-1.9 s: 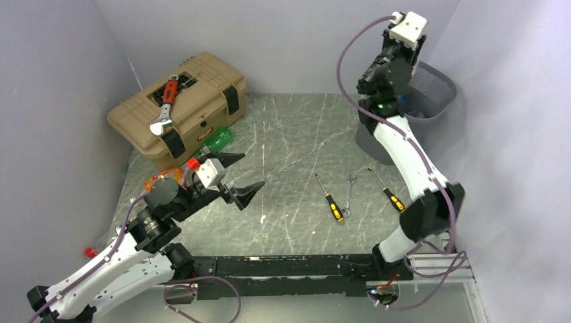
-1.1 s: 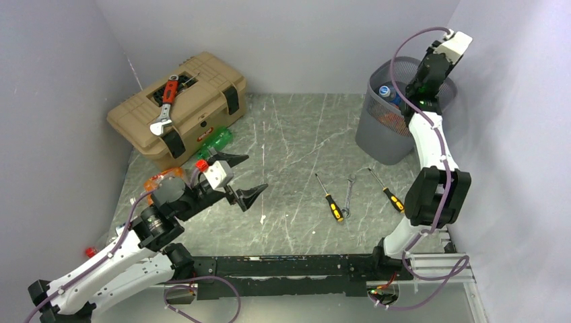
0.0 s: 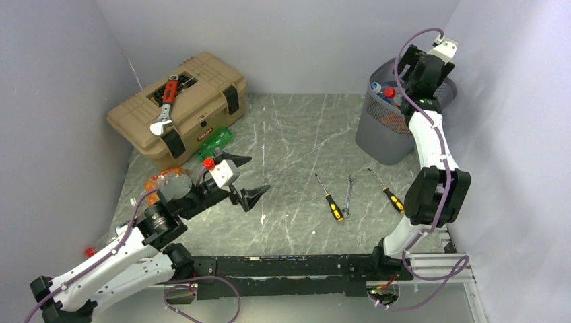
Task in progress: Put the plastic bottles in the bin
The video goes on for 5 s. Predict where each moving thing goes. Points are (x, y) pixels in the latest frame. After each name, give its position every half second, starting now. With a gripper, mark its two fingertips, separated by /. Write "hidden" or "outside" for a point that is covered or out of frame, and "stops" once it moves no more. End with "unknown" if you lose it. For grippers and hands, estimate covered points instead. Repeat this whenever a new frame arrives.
green plastic bottle: (215, 143) (215, 143) (215, 143) (215, 143) (215, 143) (215, 143) (221, 146) (228, 151) (261, 154) (270, 151) (268, 149)
robot's left gripper: (252, 158)/(270, 185) (245, 154)/(267, 176) (227, 149)/(251, 165) (227, 144)/(247, 158) (212, 140)/(230, 154) (211, 136)/(227, 150) (216, 138)/(227, 147) (236, 142)/(247, 148) (262, 144)/(270, 148) (272, 141)/(272, 144) (269, 140)/(270, 144)
robot's right gripper: (406, 62)/(429, 73) (365, 41)/(390, 48) (324, 137)/(343, 137) (318, 183)/(332, 184) (316, 185)/(329, 184) (315, 186)/(327, 185) (315, 187)/(328, 185) (315, 181)/(328, 179) (288, 199)/(298, 190) (270, 184)/(281, 173) (266, 176)/(273, 170)

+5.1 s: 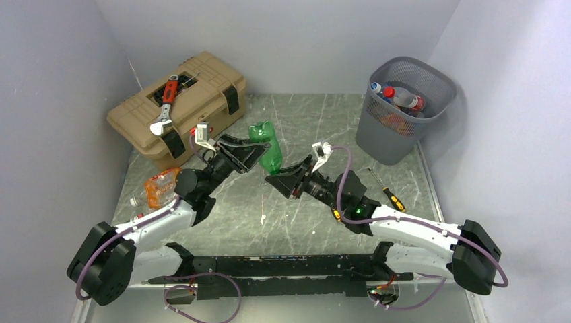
green plastic bottle: (268, 148) (271, 156) (281, 169) (282, 179) (283, 184) (280, 181) (276, 175) (273, 179) (280, 170) (332, 116) (418, 71)
robot's left gripper: (269, 140)/(270, 144) (238, 128)/(257, 148) (245, 146)/(252, 177) (272, 166)/(266, 194) (279, 166)/(275, 184) (276, 163)/(274, 182) (276, 168)/(282, 188) (276, 172)/(282, 192) (273, 167)/(283, 193) (248, 146)/(270, 169) (249, 147)/(270, 170)
robot's right gripper: (266, 177)/(271, 172) (280, 177)/(286, 170) (302, 198)/(309, 192) (295, 194)/(302, 187) (295, 197)/(301, 190) (294, 195)/(313, 173) (297, 170)/(314, 152) (279, 165)/(292, 151) (277, 163)/(283, 158) (340, 93)/(352, 90) (434, 53)/(446, 58)

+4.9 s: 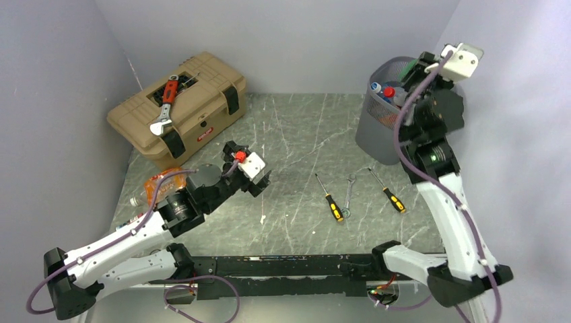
green plastic bottle: (418, 71) hidden hidden (412, 87) stops
robot's left gripper: (249, 147)/(270, 170) (250, 150)/(270, 174) (248, 150)/(269, 173) (251, 151)/(271, 175) (251, 151)/(271, 175) (242, 146)/(266, 167) (208, 156)/(237, 165) (163, 190)/(188, 174) (153, 218)/(159, 189) (144, 233)/(141, 205) (147, 237)/(137, 212)
robot's right gripper: (425, 54)/(438, 59) (445, 55)/(454, 61) (426, 62)/(435, 66) (413, 65)/(432, 74) (414, 43)/(436, 56) (340, 78)/(361, 79) (310, 167)/(326, 167) (298, 179)/(313, 177) (291, 187)/(304, 184) (285, 193)/(298, 189) (288, 194)/(301, 188)

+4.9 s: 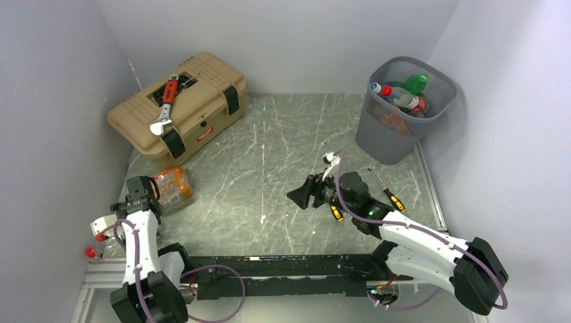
clear bottle with red, white and blue label: (122, 236) (122, 236) (120, 234) (109, 211) (117, 151) (181, 107) (251, 122) (266, 149) (271, 156) stops
robot's left gripper: (147, 237)/(138, 212) (150, 235)/(141, 213) (149, 233)/(143, 217) (134, 219)/(130, 201) (136, 164)/(143, 146) (184, 108)/(199, 105) (243, 149)/(251, 163) (253, 164)/(259, 180) (258, 168)/(263, 185) stops
robot's right gripper: (287, 194)/(300, 188) (289, 194)/(302, 188) (291, 193)/(305, 186) (292, 193)/(305, 186) (291, 193)/(304, 186) (292, 183)/(307, 177) (300, 177)/(316, 169) (300, 176)/(316, 161) (295, 162)/(312, 143) (279, 148)/(291, 137) (279, 139)/(287, 134)

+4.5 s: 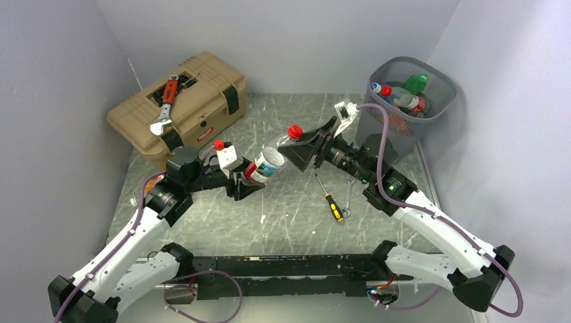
green plastic bottle: (412, 87) (412, 87) (412, 87) (412, 87) hidden hidden (412, 87) (404, 82) stops
clear bottle with red, white and blue label: (271, 156) (272, 157) (272, 158) (272, 159) hidden hidden hidden hidden (426, 92) (426, 93) (426, 102)
robot's left gripper: (259, 168)/(265, 185) (259, 168)/(265, 185) (259, 168)/(265, 185) (258, 169)/(264, 185) (235, 150)/(254, 172) (216, 146)/(242, 158) (209, 146)/(236, 157) (211, 147)/(238, 158) stops
robot's right gripper: (279, 147)/(291, 137) (280, 138)/(286, 134) (278, 136)/(291, 130) (281, 135)/(287, 132) (320, 115)/(330, 112) (439, 30)/(456, 37) (469, 45)/(481, 53) (449, 62)/(458, 68) (441, 62)/(451, 67) (396, 64)/(420, 72) (408, 56)/(438, 68)

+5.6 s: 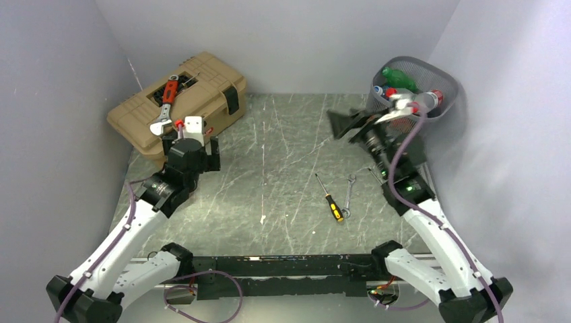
large orange-labelled bottle: (166, 189) (166, 189) (166, 189) (166, 189) (166, 189) (166, 189) (166, 190) (160, 183) (175, 140) (226, 108) (279, 139)
robot's left gripper: (182, 153)/(212, 152) (152, 196)/(172, 174) (164, 222)/(161, 195) (165, 218)/(156, 195) (168, 211)/(161, 192) (165, 207)/(160, 195) (165, 205)/(162, 197) (157, 207)/(155, 199) (129, 150)/(132, 141) (240, 100)/(246, 100) (269, 145)/(273, 152)
robot's right gripper: (329, 109)/(351, 108) (295, 165)/(313, 160) (289, 180)/(305, 172) (296, 186)/(311, 177) (296, 188)/(312, 178) (294, 189)/(311, 180) (293, 188)/(309, 180) (287, 185)/(304, 177) (292, 179)/(310, 170) (312, 162)/(334, 153) (346, 163)/(368, 150)

